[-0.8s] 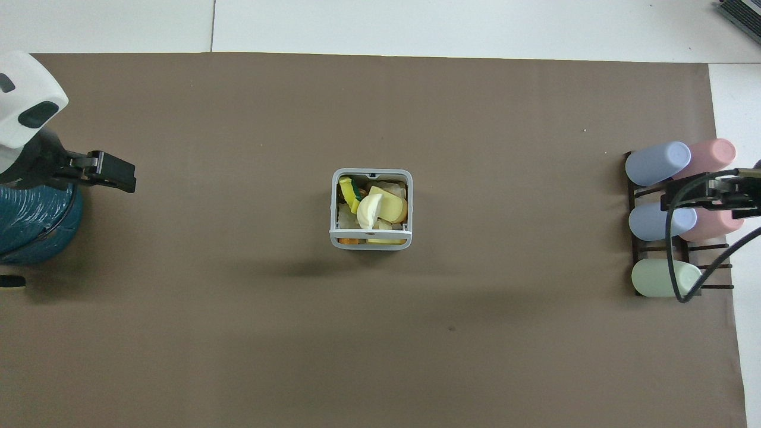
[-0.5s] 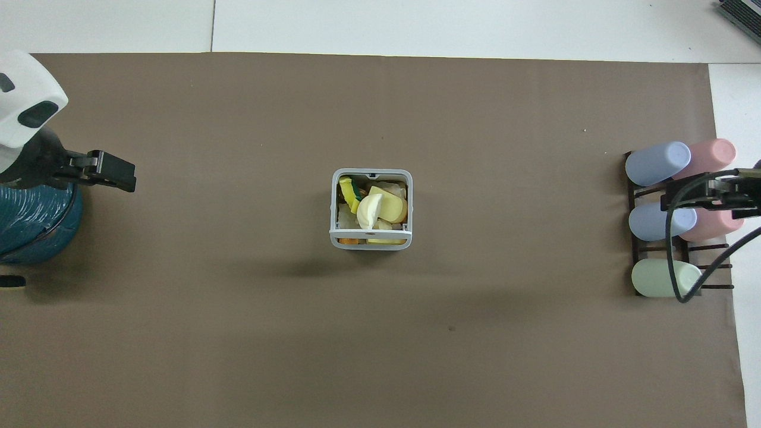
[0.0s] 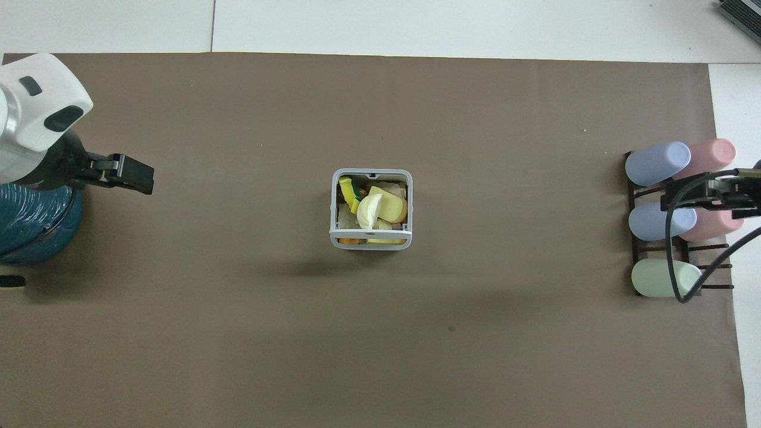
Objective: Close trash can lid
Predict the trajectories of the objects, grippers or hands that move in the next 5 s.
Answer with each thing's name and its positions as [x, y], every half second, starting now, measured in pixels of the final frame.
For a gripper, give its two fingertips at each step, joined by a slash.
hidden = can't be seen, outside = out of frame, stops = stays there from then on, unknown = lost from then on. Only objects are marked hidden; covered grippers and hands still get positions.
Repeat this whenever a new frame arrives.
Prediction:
white trash can lid: [371, 235] [371, 235] [371, 235] [371, 235] [371, 232] [372, 221] [372, 210] stops
robot's left gripper: [146, 185]/[82, 181] [220, 203]/[157, 200] [296, 249]/[245, 250] [324, 267]/[311, 268] [359, 253]/[352, 254] [368, 208]/[361, 210] [361, 190]/[358, 191] [369, 180]/[367, 181] [369, 180]/[367, 181] [368, 179]/[366, 180] [313, 152]/[311, 154]

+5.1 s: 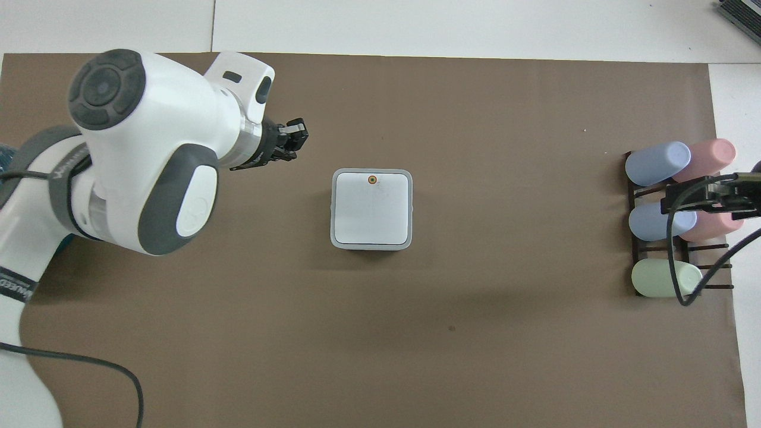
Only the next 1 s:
robot's left gripper: [294, 150]/[290, 152] [135, 168]/[126, 169] [96, 180]/[53, 180]

